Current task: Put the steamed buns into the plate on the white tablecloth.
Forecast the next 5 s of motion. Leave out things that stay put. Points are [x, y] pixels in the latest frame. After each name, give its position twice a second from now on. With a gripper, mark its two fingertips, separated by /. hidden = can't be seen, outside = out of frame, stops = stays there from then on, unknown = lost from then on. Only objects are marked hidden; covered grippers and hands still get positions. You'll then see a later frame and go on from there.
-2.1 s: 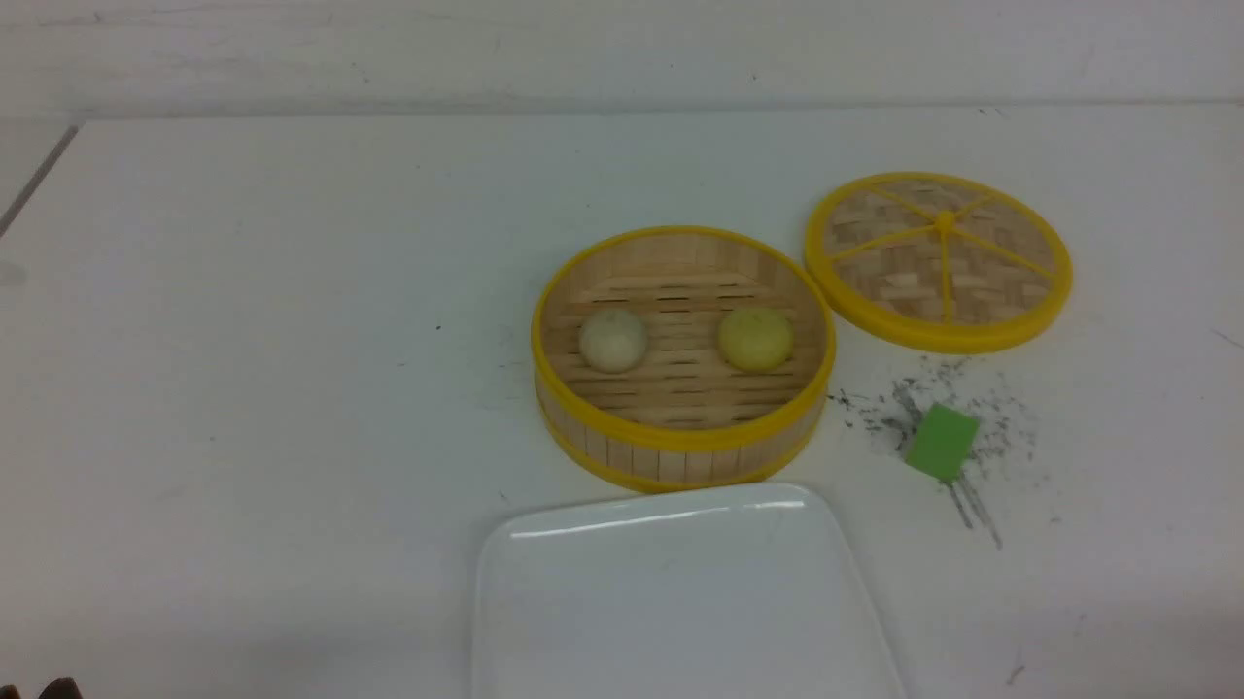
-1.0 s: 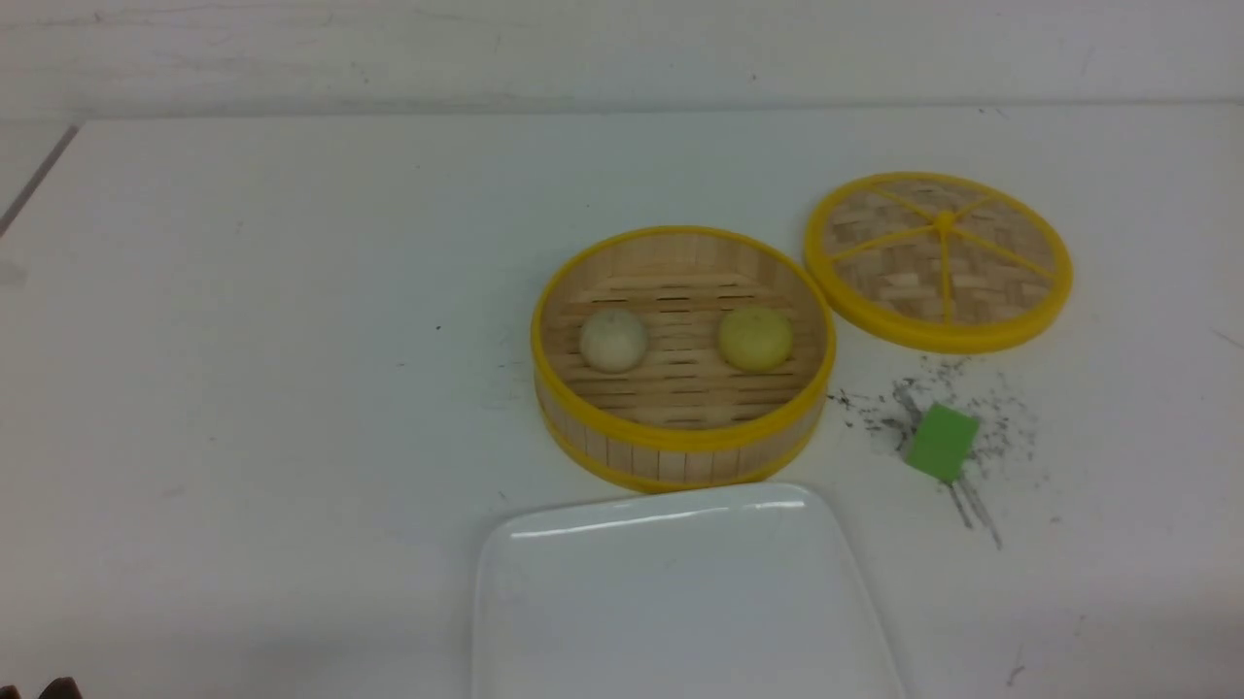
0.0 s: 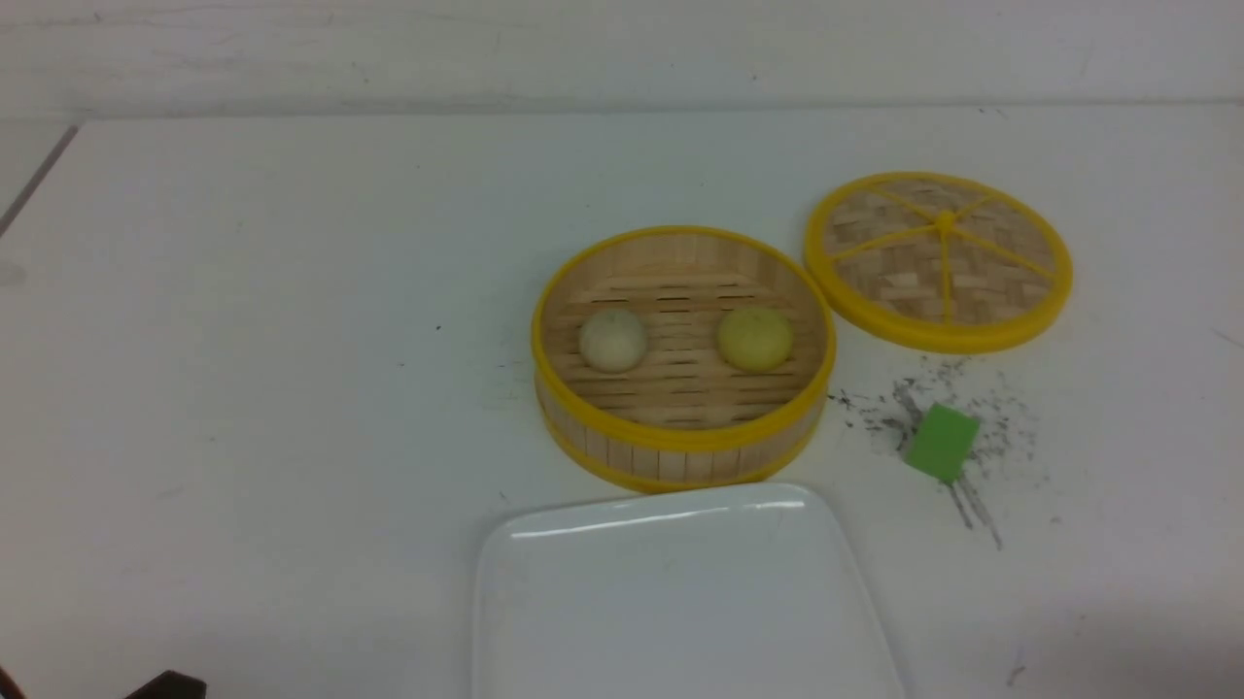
yellow steamed bun: [754, 338] [754, 338] [754, 338] [754, 338] [754, 338] [762, 341] [815, 407] [805, 508] [730, 604] [715, 623] [715, 623]
robot's left gripper: outside/[188, 691] [136, 636]/[134, 611] [265, 632]/[265, 632] [347, 673]/[365, 663] [328, 684]/[380, 656] [315, 688]/[368, 663] [309, 682]/[362, 658] [303, 659]/[356, 639] [301, 626]/[353, 606] [255, 489]/[266, 485] [375, 357]/[375, 357]
robot's right gripper: outside outside outside [818, 385]/[837, 382] [725, 296]/[773, 285] [731, 317]/[751, 312] [808, 268]/[811, 267] [712, 567]/[726, 561] [715, 538]/[757, 518] outside outside

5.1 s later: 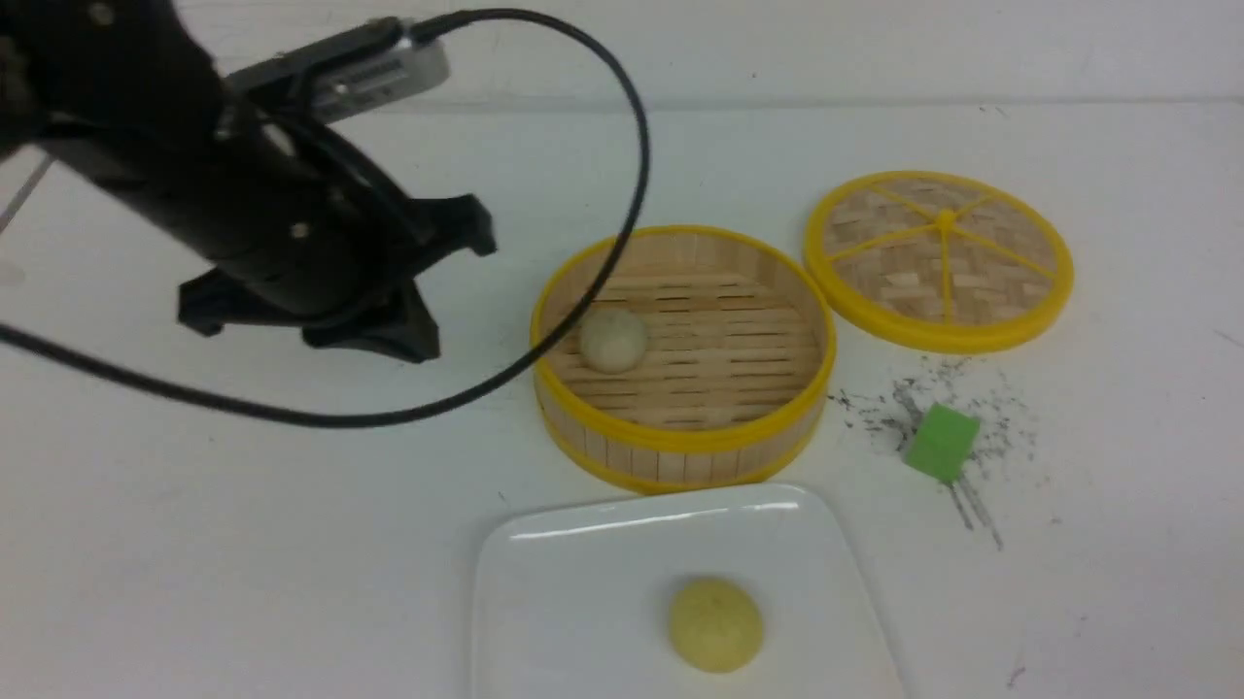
white steamed bun: [612, 340] [612, 340] [612, 338] [615, 204] [574, 478] [595, 605] [604, 628] [606, 643] stops
robot's left gripper: [427, 347]/[427, 347] [582, 313]/[643, 304] [599, 345]/[650, 342] [623, 201]/[627, 201] [583, 458]/[589, 459] [580, 600]/[613, 609] [551, 421]/[626, 449] [465, 257]/[466, 258] [472, 265]/[472, 265] stops
robot's right gripper: outside outside outside outside outside outside outside outside [1241, 460]/[1241, 460] [1235, 477]/[1236, 477] [1182, 506]/[1185, 504]

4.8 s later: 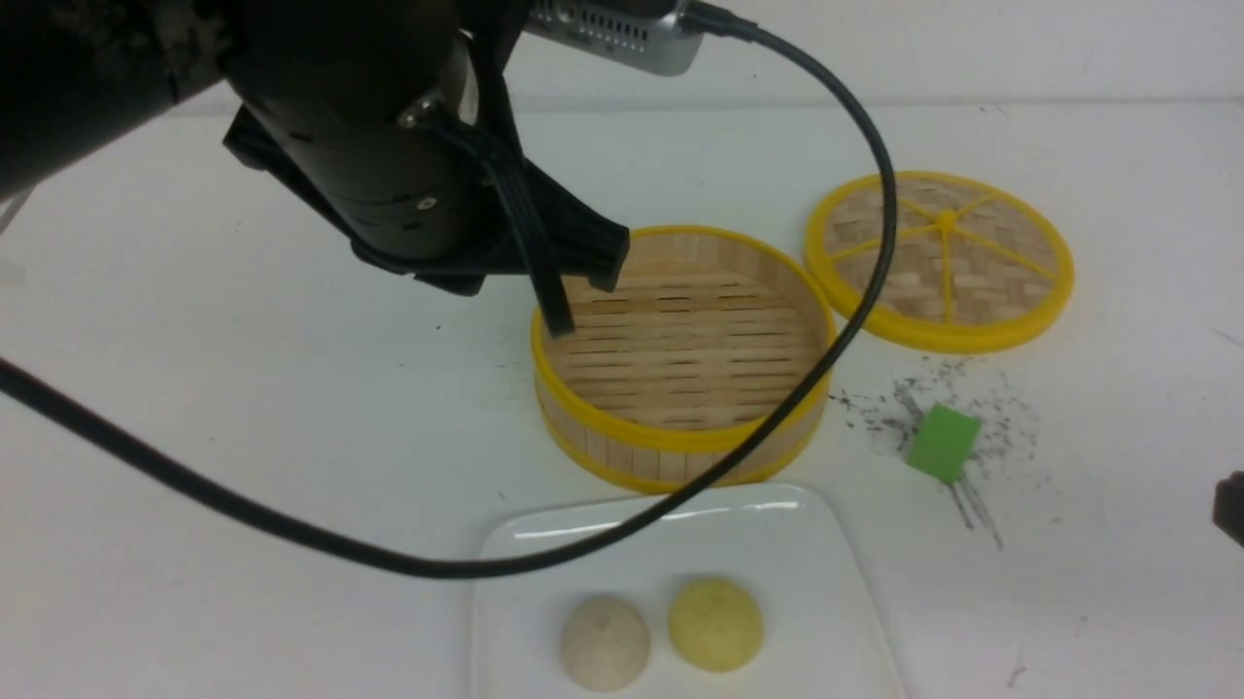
robot's left gripper: [472, 266]/[473, 266] [476, 270]/[476, 271] [475, 269]/[476, 270] [431, 222]/[431, 222] [185, 162]/[187, 162] [159, 638]/[162, 638] [421, 592]/[425, 592] [408, 573]/[414, 575] [173, 632]/[183, 633] outside outside
robot's right gripper: [1218, 486]/[1220, 485] [1180, 508]/[1184, 505] outside outside outside stops

